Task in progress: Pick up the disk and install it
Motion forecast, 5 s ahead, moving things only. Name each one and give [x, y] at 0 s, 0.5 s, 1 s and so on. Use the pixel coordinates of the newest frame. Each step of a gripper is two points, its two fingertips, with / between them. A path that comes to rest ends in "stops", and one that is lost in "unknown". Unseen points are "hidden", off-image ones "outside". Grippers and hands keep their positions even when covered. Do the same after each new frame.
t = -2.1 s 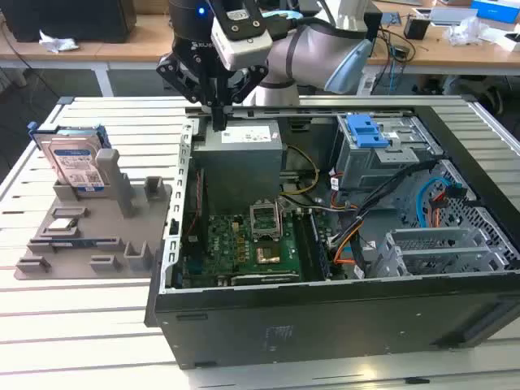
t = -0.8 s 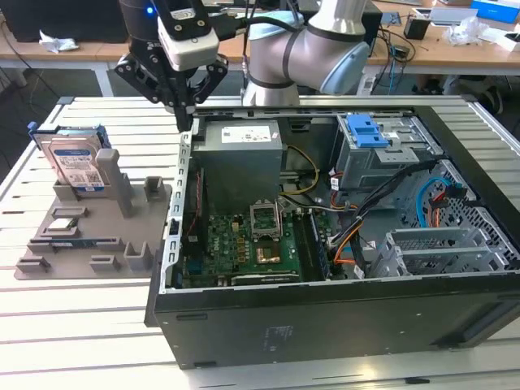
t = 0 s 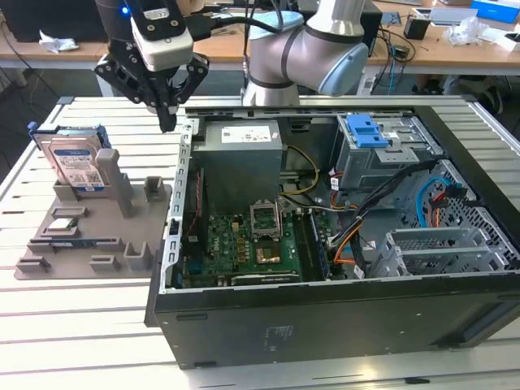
black two-finger gripper: [164, 131]/[171, 131] [156, 131]/[162, 131] [145, 132]/[152, 131] [139, 132]/[146, 131] [129, 132]/[136, 132] [115, 132]/[122, 132] [102, 132]/[109, 132] [89, 133]/[96, 132] [76, 133]/[84, 133] [65, 133]/[72, 133] [53, 133]/[60, 133]

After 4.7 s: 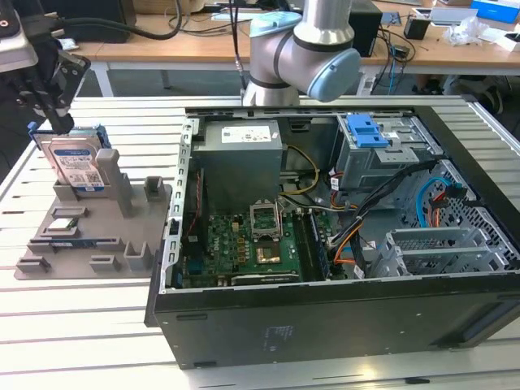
black two-finger gripper: [60, 133]/[67, 133] [48, 134]/[56, 134] [37, 134]/[44, 134] [25, 134]/[32, 134] [14, 134]/[21, 134] [4, 134]/[9, 133] outside outside outside outside outside

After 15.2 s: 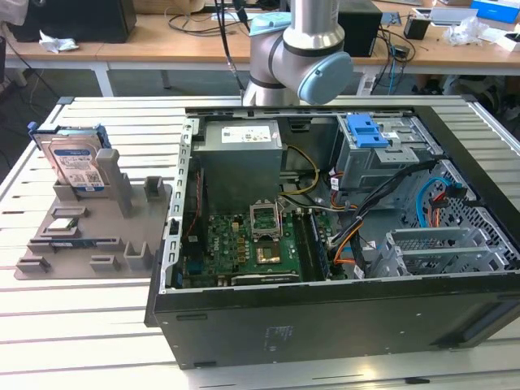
black two-finger gripper: outside outside outside outside outside outside outside [19, 132]/[26, 123] [32, 132]/[39, 123] [39, 136]/[45, 127] [45, 141]/[51, 132]

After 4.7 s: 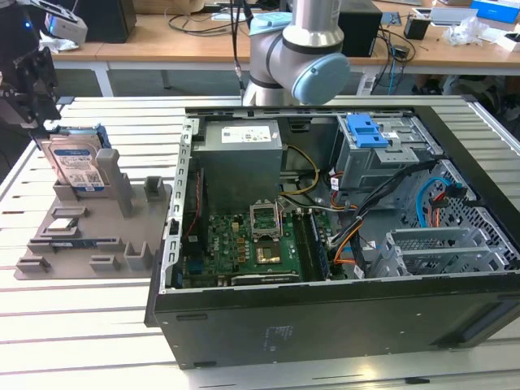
black two-finger gripper: [42, 138]/[48, 129] [47, 143]/[52, 133] [51, 148]/[56, 138] [54, 154]/[59, 143] [56, 158]/[62, 147] [59, 161]/[64, 150] stops

